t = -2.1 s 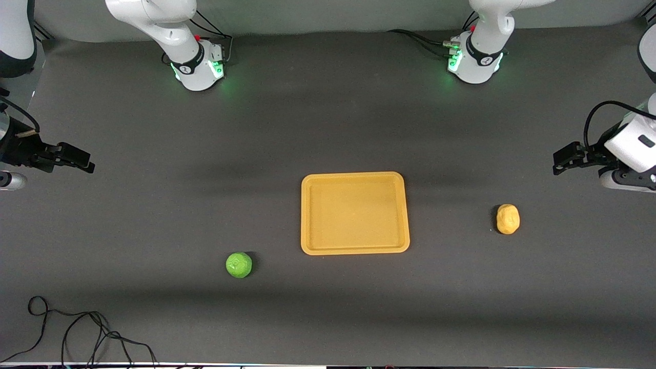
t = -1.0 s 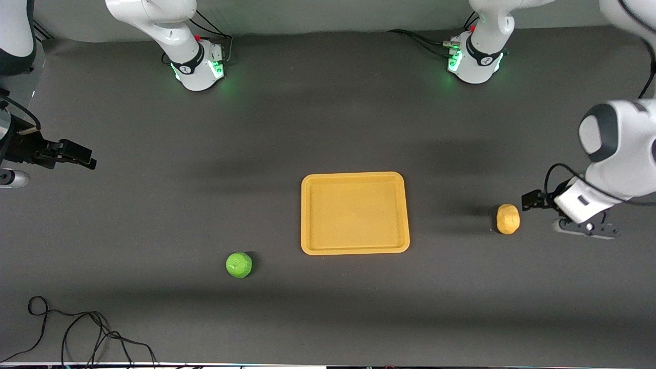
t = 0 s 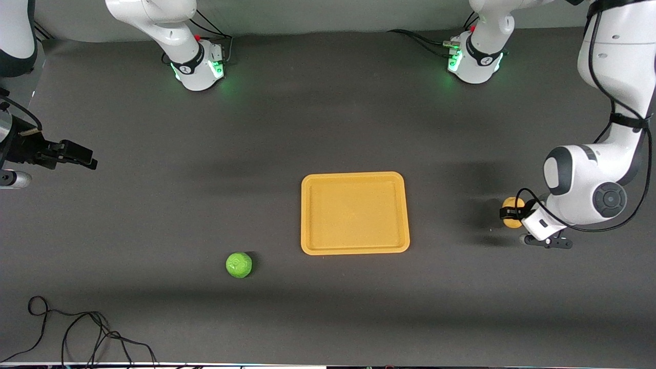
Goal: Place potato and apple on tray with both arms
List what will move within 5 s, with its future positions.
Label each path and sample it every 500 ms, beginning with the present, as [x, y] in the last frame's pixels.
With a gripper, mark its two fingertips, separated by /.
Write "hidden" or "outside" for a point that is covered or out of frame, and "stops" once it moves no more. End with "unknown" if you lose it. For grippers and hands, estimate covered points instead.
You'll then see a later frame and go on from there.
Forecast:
yellow potato: [514, 212] [481, 215] hidden hidden hidden [392, 215] stops
green apple: [239, 264] [239, 264] [239, 264] [239, 264] [239, 264] [239, 264] [239, 264] [239, 264] [239, 264] [239, 264] [244, 248]
robot's left gripper: [502, 216]/[520, 218] [458, 223]/[477, 221] [390, 219]/[409, 218] [382, 217]/[400, 215] [382, 218]/[407, 216] [387, 220]/[415, 217] [450, 207]/[485, 204] [519, 181]/[560, 183] [549, 183]/[591, 185] [546, 183]/[585, 186] [561, 164]/[605, 168]
robot's right gripper: [57, 165]/[94, 166] [57, 165]/[94, 166] [56, 165]/[93, 166] [55, 166]/[92, 167] [55, 167]/[92, 168] [81, 183]/[120, 181] [160, 223]/[199, 219] [185, 254]/[219, 252] [214, 268]/[243, 266] [226, 268]/[252, 265] [224, 270]/[246, 269]

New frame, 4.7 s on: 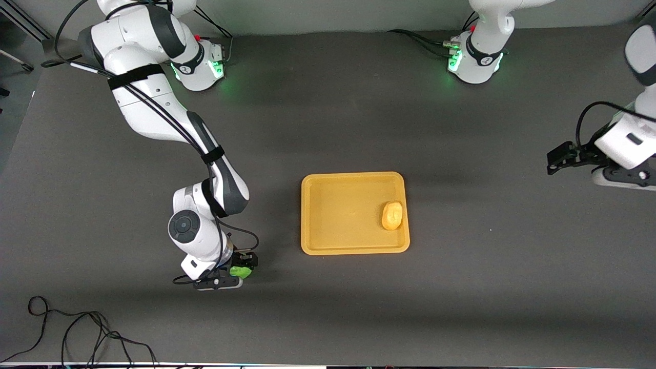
green apple: [239, 264] [249, 233] [259, 201] [312, 200] [352, 202] [352, 205] stops
robot's right gripper: [229, 268]/[250, 267] [205, 260]/[230, 258] [236, 203]/[265, 203] [322, 180]/[348, 180] [335, 208]/[357, 209] [337, 214]/[358, 215] [339, 211]/[366, 212] [320, 193]/[353, 197] [230, 171]/[271, 174] [116, 166]/[158, 167] [50, 162]/[89, 162]

